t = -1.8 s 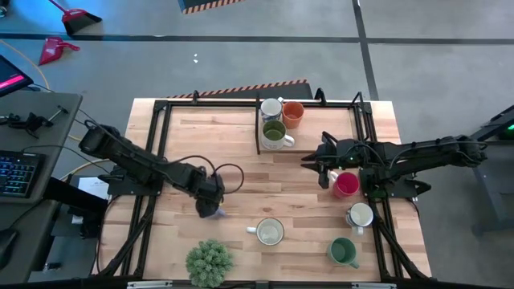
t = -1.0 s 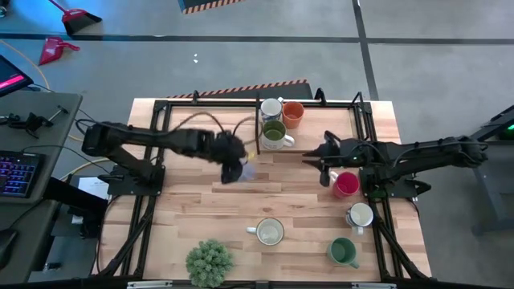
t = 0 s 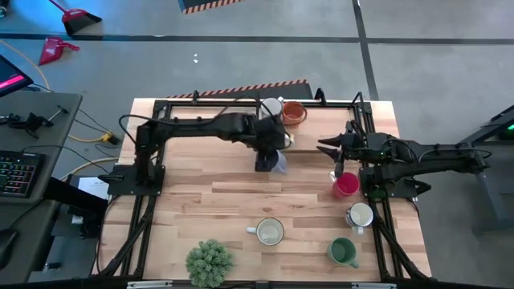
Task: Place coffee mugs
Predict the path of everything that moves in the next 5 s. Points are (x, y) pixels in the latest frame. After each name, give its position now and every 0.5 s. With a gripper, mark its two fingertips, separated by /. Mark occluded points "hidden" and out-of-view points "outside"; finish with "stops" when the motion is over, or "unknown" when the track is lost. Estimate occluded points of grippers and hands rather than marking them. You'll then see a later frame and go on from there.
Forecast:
lavender mug: (275, 161) (276, 177) (276, 182) (274, 187) stops
robot's left gripper: (275, 150)/(275, 151) (278, 168)/(278, 168) (278, 174)/(278, 174) (276, 179)/(276, 179) (277, 182)/(277, 182) (281, 176)/(280, 180) (273, 165)/(272, 172) (230, 156)/(230, 162) (208, 162)/(209, 168) (216, 162)/(216, 168) (218, 163)/(218, 169)
robot's right gripper: (317, 146)/(318, 142) (317, 145)/(318, 141) (317, 146)/(318, 141) (317, 145)/(318, 140) (317, 145)/(318, 140) (317, 146)/(318, 142) (317, 147)/(318, 143) (313, 156)/(314, 152) (296, 162)/(296, 158) (283, 173)/(283, 168) (274, 178)/(274, 172)

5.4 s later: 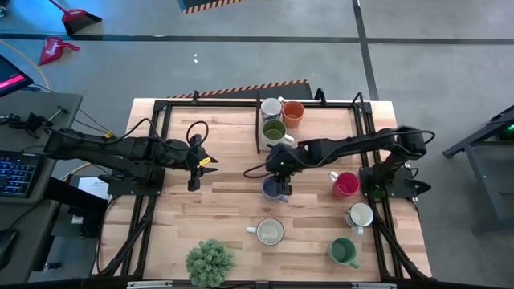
lavender mug: (274, 188) (274, 189) (274, 189) (274, 189) (273, 187) (277, 174) (291, 148) (306, 133) (306, 134) (300, 137) (297, 139)
robot's right gripper: (271, 178)/(271, 172) (269, 180)/(270, 174) (268, 186)/(267, 180) (268, 183)/(269, 177) (267, 181)/(267, 180) (272, 170)/(272, 169) (295, 137)/(295, 137) (311, 118)/(311, 118) (312, 124)/(312, 123) (305, 127)/(305, 127) (301, 131)/(302, 130)

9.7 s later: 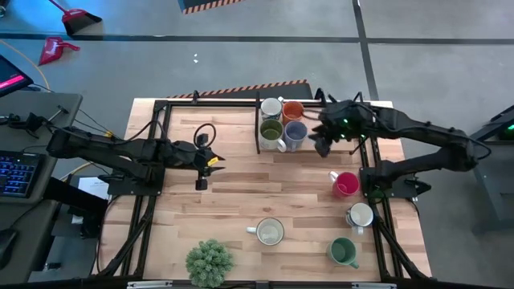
yellow mug with white interior: (269, 231) (269, 231) (269, 231) (269, 231) (269, 231) (269, 231) (269, 231) (269, 231) (269, 231) (270, 230) (284, 206)
robot's left gripper: (225, 161)/(225, 167) (239, 165)/(239, 171) (239, 165)/(239, 171) (237, 166)/(237, 172) (259, 188)/(259, 194) (269, 207)/(268, 217) (271, 210)/(271, 221) (268, 216)/(268, 227) (271, 216)/(271, 226) (273, 219)/(273, 221) (285, 196)/(285, 196)
robot's right gripper: (309, 136)/(312, 131) (314, 161)/(315, 154) (293, 168)/(293, 161) (279, 191)/(279, 184) (291, 178)/(291, 171) (300, 178)/(300, 171) (308, 174)/(308, 167) (325, 152)/(328, 145) (353, 140)/(357, 134) (360, 140)/(363, 134) (361, 141)/(365, 135)

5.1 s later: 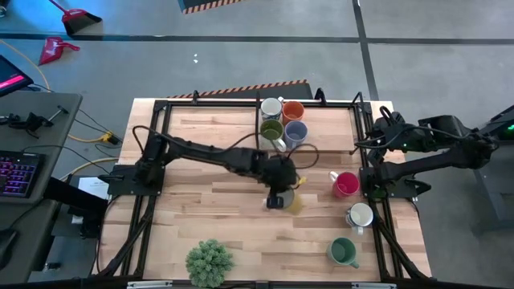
yellow mug with white interior: (287, 201) (288, 195) (290, 189) (291, 185) (294, 185) (298, 183) (301, 180) stops
robot's left gripper: (288, 189)/(288, 190) (296, 176)/(296, 176) (295, 173)/(295, 173) (295, 175)/(295, 176) (298, 174)/(298, 176) (300, 172)/(300, 177) (300, 166)/(300, 173) (303, 160)/(303, 169) (299, 153)/(300, 163) (242, 145)/(241, 156) (212, 158)/(214, 167)
robot's right gripper: (362, 141)/(365, 135) (362, 141)/(365, 135) (362, 141)/(365, 135) (361, 142)/(365, 136) (363, 143)/(366, 137) (363, 144)/(366, 138) (363, 147)/(366, 141) (364, 147)/(367, 141) (364, 147)/(367, 141) (354, 148)/(356, 141) (351, 148)/(352, 141)

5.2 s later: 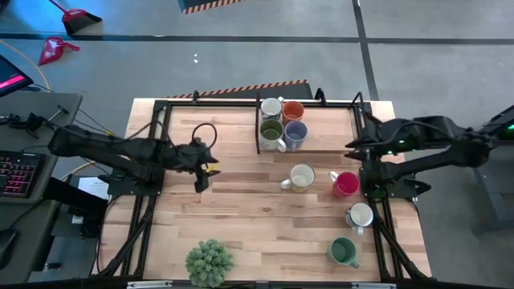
yellow mug with white interior: (301, 178) (301, 178) (301, 178) (301, 178) (301, 178) (301, 180) (298, 170) (299, 150) (314, 110) (326, 101) (319, 106)
robot's left gripper: (218, 162)/(220, 171) (225, 152)/(227, 161) (226, 147)/(228, 156) (226, 147)/(228, 156) (225, 148)/(227, 157) stops
robot's right gripper: (345, 155)/(345, 148) (312, 151)/(313, 144) (307, 157)/(308, 150) (304, 162)/(305, 156) (301, 169)/(302, 163) (297, 173)/(297, 168) (294, 168)/(294, 168) (301, 139)/(301, 139) (325, 104)/(325, 104) (336, 100)/(336, 100) (328, 108)/(328, 108)

